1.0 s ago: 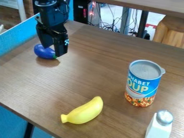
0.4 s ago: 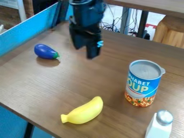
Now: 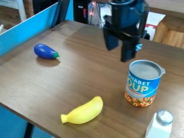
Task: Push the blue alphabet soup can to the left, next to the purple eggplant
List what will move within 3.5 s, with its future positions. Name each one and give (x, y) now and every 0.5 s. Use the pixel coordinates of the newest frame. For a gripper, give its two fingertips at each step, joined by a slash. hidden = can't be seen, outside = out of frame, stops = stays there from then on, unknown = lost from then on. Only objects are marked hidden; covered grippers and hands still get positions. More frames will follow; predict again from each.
blue alphabet soup can: (143, 83) (143, 83) (143, 83) (129, 80) (106, 74) (84, 69) (69, 66) (63, 65)
black robot gripper: (112, 49)/(126, 60) (138, 59)/(150, 72) (163, 69)/(174, 84) (156, 74)/(168, 89) (128, 76)/(141, 89) (103, 76)/(116, 88) (91, 66)/(103, 76) (110, 66)/(122, 77)

